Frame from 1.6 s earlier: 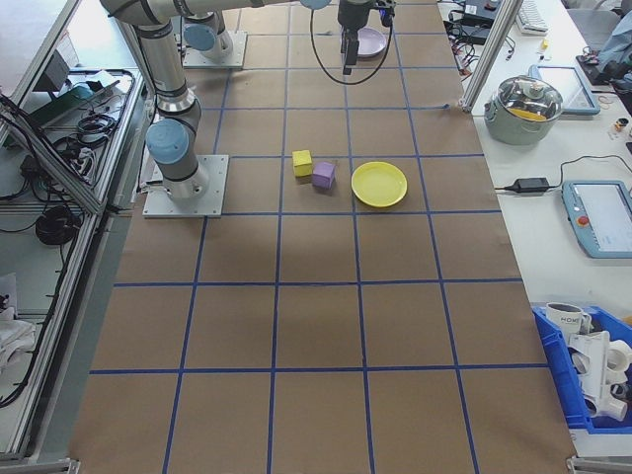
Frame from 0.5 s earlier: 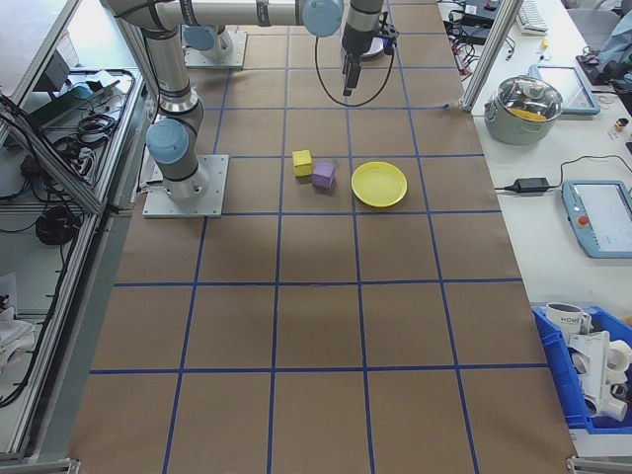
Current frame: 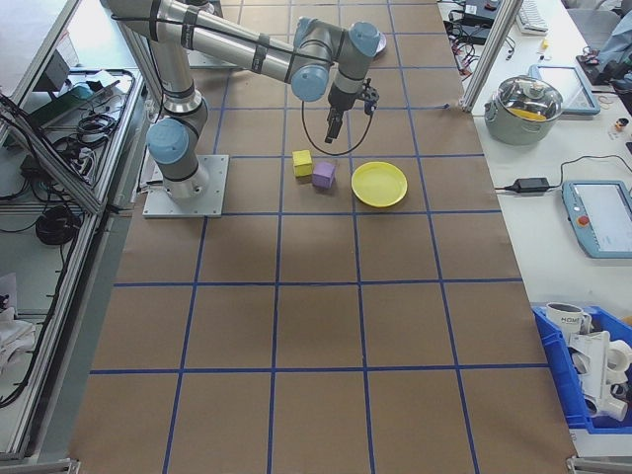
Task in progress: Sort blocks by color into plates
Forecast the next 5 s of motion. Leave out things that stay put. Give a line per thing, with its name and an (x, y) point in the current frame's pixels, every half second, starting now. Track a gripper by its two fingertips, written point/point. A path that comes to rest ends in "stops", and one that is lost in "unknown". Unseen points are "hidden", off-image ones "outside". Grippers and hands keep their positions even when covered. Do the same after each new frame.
yellow block: (302, 163) (302, 163) (302, 163) (303, 163) (320, 153) (338, 145) (355, 158) (373, 172) (380, 178) stops
robot's right gripper: (330, 122)/(327, 142) (308, 141)/(311, 160) (301, 151)/(304, 170) (298, 160)/(300, 168) (305, 151)/(305, 161) (336, 137)/(337, 149) (373, 154)/(375, 167) (379, 159)/(381, 180) (374, 155)/(375, 176) (346, 160)/(343, 180) (330, 168)/(322, 187)

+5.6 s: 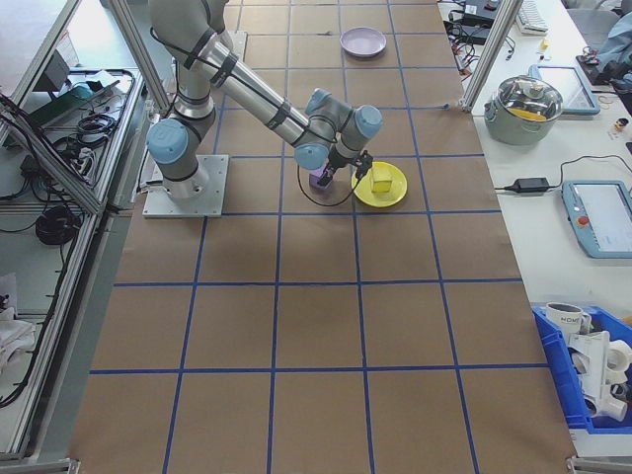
purple block: (320, 176) (329, 159) (331, 136) (328, 108) (326, 88) stops
robot's left gripper: outside outside outside outside outside outside outside (351, 6)/(354, 20) (344, 39)/(347, 54) (332, 59)/(335, 74) (327, 68)/(330, 83)
robot's right gripper: (326, 173)/(322, 181) (333, 166)/(329, 175) (338, 118)/(337, 127) (330, 85)/(331, 95) (328, 75)/(331, 93) (332, 72)/(335, 90) (347, 68)/(347, 88) (343, 69)/(339, 89) (336, 62)/(331, 81) stops

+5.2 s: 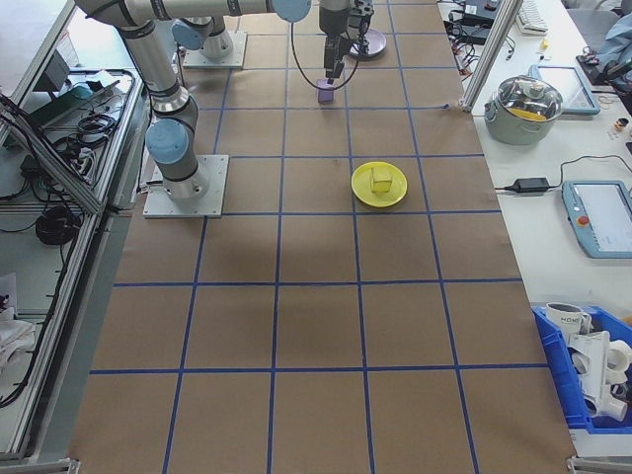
purple block: (325, 90) (325, 90) (329, 83) (337, 69) (346, 54) (354, 41) (362, 32) (368, 35) stops
robot's left gripper: (327, 72)/(330, 87) (326, 77)/(329, 93) (328, 93)/(328, 93) (331, 92)/(331, 92) (346, 63)/(346, 63) (368, 27)/(368, 27) (375, 24)/(375, 30) (373, 23)/(372, 36) (374, 15)/(374, 29) outside/(371, 7) outside

